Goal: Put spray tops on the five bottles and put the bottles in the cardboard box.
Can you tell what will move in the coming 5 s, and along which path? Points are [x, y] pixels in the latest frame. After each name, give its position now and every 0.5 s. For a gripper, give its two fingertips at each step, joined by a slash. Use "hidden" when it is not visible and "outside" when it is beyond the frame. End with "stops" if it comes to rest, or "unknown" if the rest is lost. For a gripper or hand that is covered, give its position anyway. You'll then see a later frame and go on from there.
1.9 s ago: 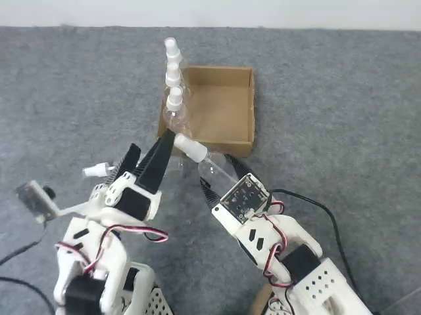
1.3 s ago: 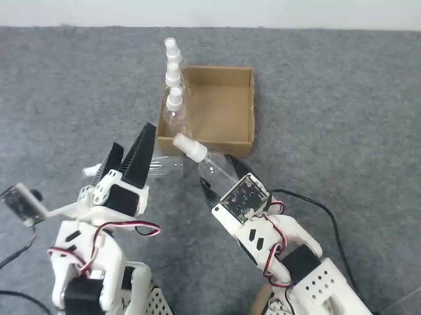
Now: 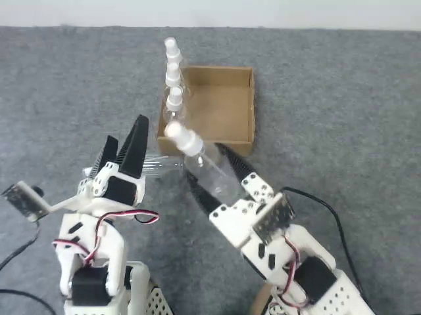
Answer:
clear bottle with white spray top: [205, 163] [201, 169] [203, 172] [209, 174] [214, 172] [217, 168] [221, 165] [222, 164] [222, 165] [222, 156] [220, 133]
left gripper: [109, 135]/[141, 115] [128, 135]/[162, 119] [143, 138]/[180, 127] [156, 143]/[195, 137] [149, 144]/[189, 137] [130, 142]/[170, 130] [110, 141]/[151, 123] [112, 150]/[151, 134] [117, 155]/[157, 142] stops
right gripper: [185, 169]/[215, 143] [182, 177]/[211, 149] [183, 179]/[210, 151] [188, 181]/[213, 151] [193, 179]/[219, 149] [198, 174]/[224, 147] [202, 169]/[230, 145] [203, 168]/[231, 144] [203, 169]/[232, 145] [203, 160]/[233, 137] [202, 138]/[233, 116]

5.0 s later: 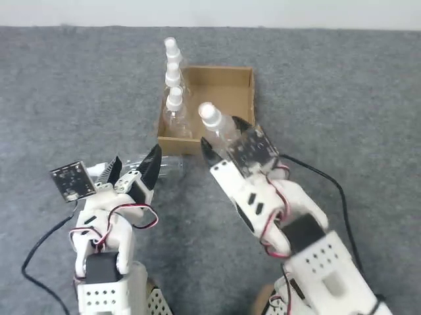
clear bottle with white spray top: [220, 133] [219, 114] [225, 99] [225, 86] [224, 77] [224, 72] [227, 74] [229, 73] [231, 73] stops
left gripper: [118, 156]/[158, 144] [117, 156]/[158, 144] [117, 156]/[157, 144] [114, 156]/[154, 144] [110, 157]/[150, 143] stops
right gripper: [202, 138]/[233, 116] [203, 120]/[233, 102] [210, 103]/[239, 89] [211, 90]/[239, 78] [210, 81]/[238, 73] [210, 75]/[238, 69] [213, 72]/[240, 69] [215, 71]/[243, 68] [217, 72]/[245, 69] [219, 75]/[246, 71] [221, 84]/[248, 79]

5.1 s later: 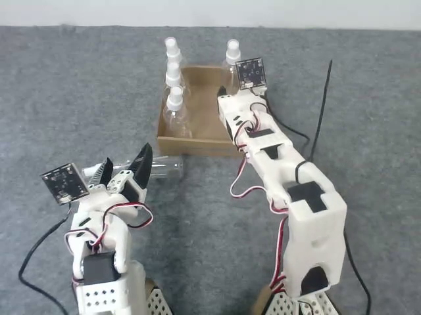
left gripper: [108, 157]/[147, 143] [108, 157]/[147, 143] [108, 157]/[147, 143] [100, 159]/[139, 143] [92, 161]/[131, 143] [85, 163]/[123, 142] [78, 164]/[115, 142] [72, 166]/[108, 142] stops
right gripper: [222, 86]/[249, 81] [225, 94]/[252, 89] [228, 108]/[255, 102] [223, 121]/[251, 113] [219, 134]/[247, 123] [210, 149]/[236, 133] [192, 167]/[212, 141] [175, 185]/[188, 149] [167, 187]/[177, 152] [161, 186]/[171, 154] [156, 182]/[164, 155]

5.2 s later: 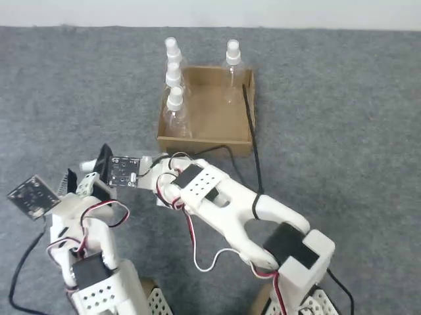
clear uncapped bottle: [153, 164] [153, 163] [162, 167] hidden [212, 192] [216, 196] hidden hidden hidden hidden hidden
white spray top with tube: [117, 164] [116, 159] [116, 164] [116, 171] stops
right gripper: [154, 180]/[162, 154] [155, 177]/[162, 153] [165, 180]/[171, 155] [193, 190]/[199, 166] [216, 204]/[222, 182] [222, 206]/[224, 184] [227, 205]/[227, 183] [224, 201]/[227, 179] [219, 201]/[222, 177] [214, 201]/[218, 176] [210, 196]/[217, 173]

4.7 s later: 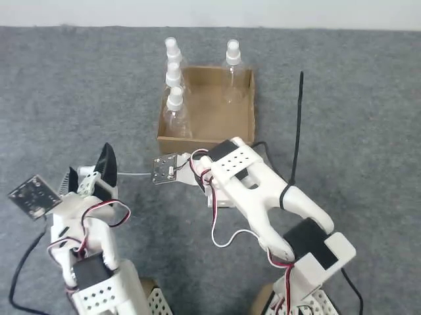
left gripper: [70, 167]/[107, 142] [70, 167]/[107, 142] [69, 166]/[106, 142] [66, 162]/[105, 138] [66, 162]/[105, 138] [72, 166]/[110, 142] [79, 169]/[116, 146] [84, 173]/[122, 150] [82, 177]/[120, 156] [80, 177]/[115, 160] [74, 178]/[105, 158]
right gripper: [214, 201]/[218, 176] [208, 195]/[216, 172] [203, 194]/[211, 172] [214, 199]/[215, 176] [222, 201]/[219, 178] [220, 201]/[219, 178] [218, 201]/[218, 178] [215, 201]/[217, 178] [208, 204]/[214, 182] [207, 207]/[219, 187] [209, 206]/[222, 187]

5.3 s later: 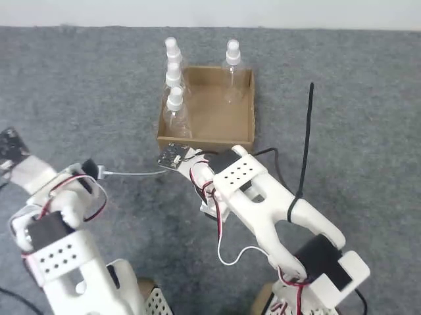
white spray top with tube: [116, 173] [116, 173] [116, 173] [112, 180] [108, 188] [107, 191] [111, 188] [110, 189] [106, 183] [101, 174] [96, 166]
left gripper: [68, 182]/[91, 159] [71, 179]/[93, 159] [77, 180]/[100, 160] [77, 180]/[98, 162] [73, 178]/[87, 164] [72, 178]/[87, 164] [83, 185]/[103, 169] [83, 184]/[102, 168] [76, 177]/[93, 161] [67, 168]/[81, 151] [58, 159]/[70, 142]
right gripper: [210, 203]/[224, 184] [210, 203]/[224, 184] [210, 203]/[224, 184] [210, 203]/[224, 184] [210, 203]/[224, 184] [211, 204]/[224, 185] [211, 204]/[224, 185] [211, 204]/[224, 185] [214, 204]/[228, 185] [219, 204]/[233, 186] [223, 204]/[238, 186]

